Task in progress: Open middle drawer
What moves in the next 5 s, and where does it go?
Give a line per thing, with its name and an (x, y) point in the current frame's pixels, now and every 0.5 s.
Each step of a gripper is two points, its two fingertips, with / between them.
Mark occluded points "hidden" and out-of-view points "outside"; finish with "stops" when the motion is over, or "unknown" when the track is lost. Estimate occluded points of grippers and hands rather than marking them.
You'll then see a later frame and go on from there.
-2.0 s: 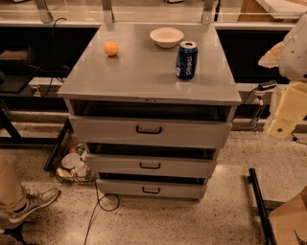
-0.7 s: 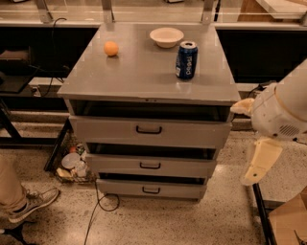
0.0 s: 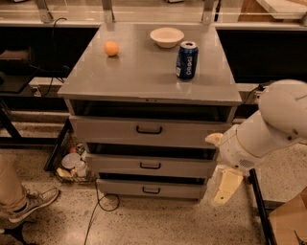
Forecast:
robot gripper: (206, 139)/(216, 202) (204, 140)/(214, 204) (200, 149)/(207, 209) (198, 158)/(201, 212) (197, 165)/(194, 212) (196, 162)/(194, 209) (195, 159)/(193, 206) (190, 157)/(189, 199) (185, 154)/(185, 192) (182, 153)/(182, 184) (182, 156)/(180, 174)

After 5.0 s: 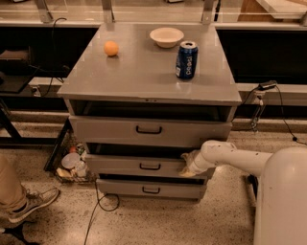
grey drawer with black handle: (151, 152) (151, 154) (151, 155) (150, 158) (150, 160) (150, 162) (150, 164) stops
robot gripper: (182, 156)/(180, 174) (181, 158)/(180, 173) (181, 159)/(180, 174) (182, 163)/(181, 178) (182, 167)/(181, 182) (183, 170)/(181, 185) (184, 172)/(182, 187) (184, 173)/(182, 188) (184, 175)/(182, 190) (184, 175)/(182, 190) (185, 171)/(183, 195)

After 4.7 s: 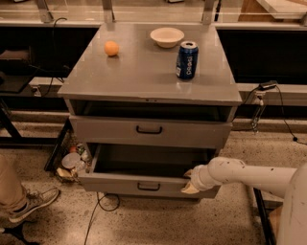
grey drawer with black handle: (150, 166) (150, 166) (150, 166) (150, 166) (150, 168) (149, 171) (149, 175) (149, 175) (149, 179) (149, 181) (149, 183)
robot gripper: (184, 175)/(182, 190) (186, 169)/(184, 198) (187, 162)/(186, 207) (186, 164)/(189, 209) (187, 170)/(190, 208) (188, 179)/(190, 206) (189, 187)/(190, 204) (190, 189)/(190, 205) (191, 194)/(191, 210) (192, 197)/(192, 213) (193, 199)/(192, 216)

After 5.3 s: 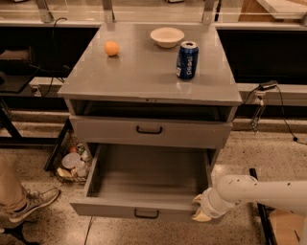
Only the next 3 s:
robot gripper: (193, 201)/(192, 218) (193, 201)/(192, 218) (193, 201)/(193, 222) (195, 198)/(195, 228) (200, 187)/(201, 238) (216, 171)/(216, 226) (238, 149)/(236, 207)

